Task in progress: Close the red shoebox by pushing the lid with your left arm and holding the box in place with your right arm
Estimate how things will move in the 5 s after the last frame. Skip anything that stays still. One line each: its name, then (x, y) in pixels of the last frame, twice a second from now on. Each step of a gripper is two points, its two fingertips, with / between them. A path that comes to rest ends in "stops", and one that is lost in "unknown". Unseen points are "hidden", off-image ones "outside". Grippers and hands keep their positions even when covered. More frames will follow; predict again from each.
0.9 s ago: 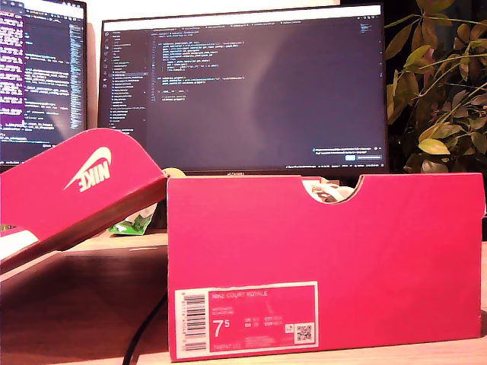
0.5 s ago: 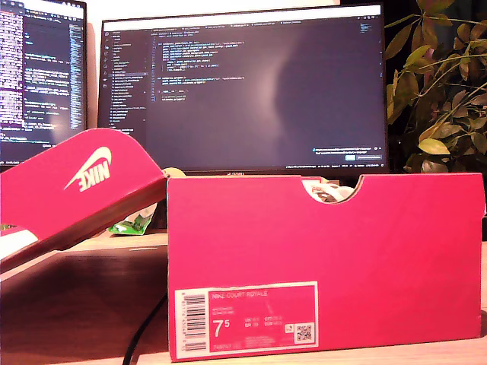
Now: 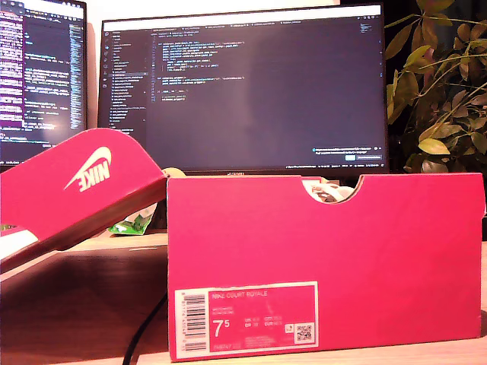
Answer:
red Nike shoebox: (274, 247) (274, 247) (274, 247) (274, 247) (274, 247) (273, 247) (270, 247) (270, 243) (282, 232) (279, 225) (261, 223)
right gripper: outside outside outside outside outside (432, 166)/(430, 160) (383, 204)/(380, 198) (358, 225)/(355, 219) (367, 226)/(364, 221) (365, 227)/(362, 222) (351, 228)/(348, 222)

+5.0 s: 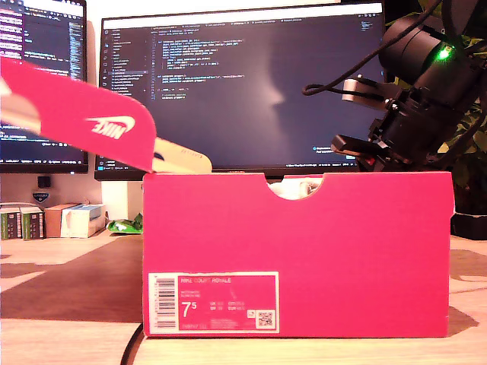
red Nike shoebox: (262, 224) (255, 221) (247, 217) (242, 214) (249, 242) (255, 261) (253, 261) (248, 260) stops
left gripper: outside outside outside (62, 8)/(68, 5) outside (134, 16)/(139, 11) (125, 20)/(130, 15) (121, 21)/(127, 17) (106, 25)/(112, 20) outside outside
right gripper: (352, 228)/(349, 223) (336, 224)/(333, 218) (320, 219)/(317, 214) (350, 160)/(346, 154) (404, 149)/(400, 144) (386, 146)/(383, 141) (352, 168)/(349, 164) (342, 171)/(339, 167) (369, 96)/(365, 92) outside outside

